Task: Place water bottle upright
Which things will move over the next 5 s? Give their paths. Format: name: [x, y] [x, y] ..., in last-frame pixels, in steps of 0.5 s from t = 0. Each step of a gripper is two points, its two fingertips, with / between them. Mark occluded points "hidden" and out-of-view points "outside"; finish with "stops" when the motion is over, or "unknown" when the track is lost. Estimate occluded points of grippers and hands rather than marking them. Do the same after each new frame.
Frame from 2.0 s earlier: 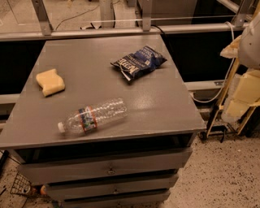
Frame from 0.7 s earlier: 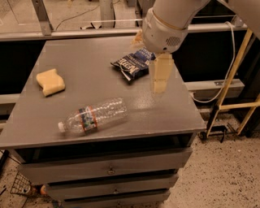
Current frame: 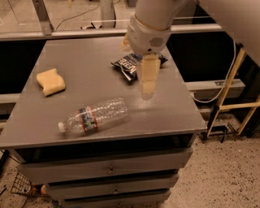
clear plastic water bottle: [94, 116] [94, 116] [94, 116] [94, 116] [94, 116] [94, 116] [94, 115] [93, 106] [93, 99] [96, 90] [99, 83]
robot gripper: [147, 98]/[122, 49] [128, 103]/[105, 58] [114, 115]/[96, 71] [100, 127]/[88, 84] [88, 134]/[79, 93] [85, 137]/[77, 97] [85, 137]/[79, 99] [85, 126]/[82, 103] [84, 118]/[82, 97] [84, 105]/[81, 84] [83, 95]/[82, 74]

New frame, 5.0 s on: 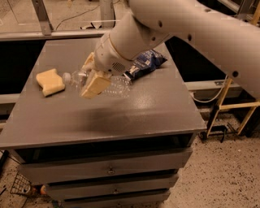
clear plastic water bottle: [99, 83] [102, 81] [104, 80] [110, 77] [119, 74] [124, 72] [125, 71] [124, 74] [123, 76] stops
robot gripper: [83, 95]/[82, 74] [85, 90]/[87, 69] [86, 87]/[90, 66] [92, 81]/[98, 61] [102, 74]/[109, 57] [108, 69]/[117, 55] [109, 67]/[119, 55] [108, 69]/[119, 57] [108, 71]/[118, 59] stops

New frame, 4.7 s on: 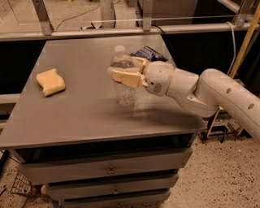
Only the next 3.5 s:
robot gripper: [108, 71]/[119, 60] [107, 71]/[117, 60] [106, 71]/[118, 58] [105, 75]/[121, 55] [104, 88]/[129, 50] [120, 90]/[142, 54] [137, 87]/[158, 52] [147, 84]/[169, 49]

